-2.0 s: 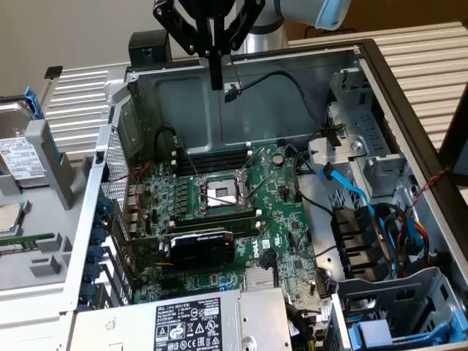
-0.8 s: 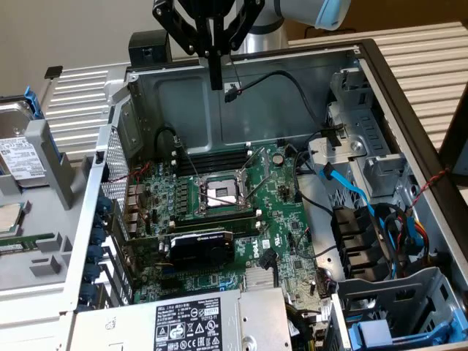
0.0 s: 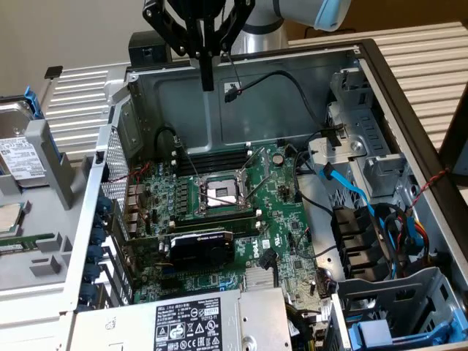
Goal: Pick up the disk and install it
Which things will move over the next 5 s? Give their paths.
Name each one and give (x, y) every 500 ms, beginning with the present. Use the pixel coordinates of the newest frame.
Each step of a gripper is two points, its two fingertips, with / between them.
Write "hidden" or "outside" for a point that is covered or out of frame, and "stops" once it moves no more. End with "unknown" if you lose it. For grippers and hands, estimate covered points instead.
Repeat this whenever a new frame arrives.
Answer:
black two-finger gripper: (205, 90)/(211, 89) (200, 87)/(206, 87) (195, 85)/(201, 84) (190, 82)/(195, 82) (185, 80)/(190, 79) (182, 79)/(187, 78) (179, 79)/(185, 78) (174, 79)/(179, 78) (167, 79)/(173, 78) (159, 75)/(164, 75) (145, 75)/(151, 74)

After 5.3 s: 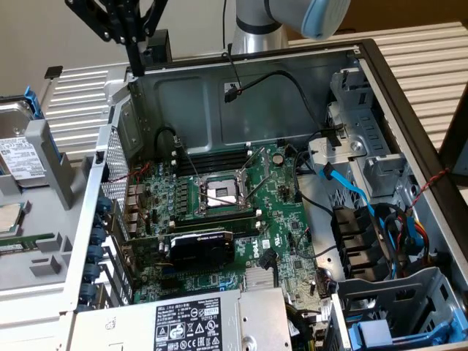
black two-finger gripper: (136, 75)/(142, 75) (119, 77)/(125, 76) (102, 79)/(108, 78) (86, 81)/(92, 80) (72, 81)/(78, 81) (64, 79)/(70, 78) (56, 77)/(62, 76) (45, 74)/(51, 73) (33, 72)/(39, 71) (25, 68)/(31, 68) (17, 66)/(23, 65)

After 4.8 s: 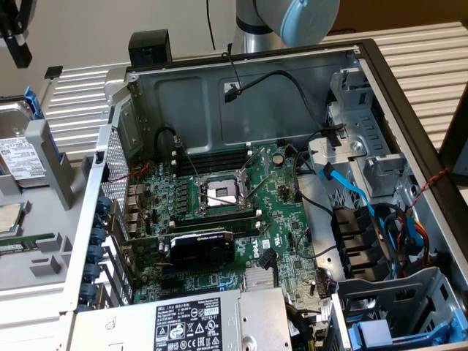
black two-finger gripper: (20, 67)/(26, 66) (12, 64)/(18, 63) (5, 61)/(10, 61) (0, 59)/(4, 58) outside outside outside outside outside outside outside

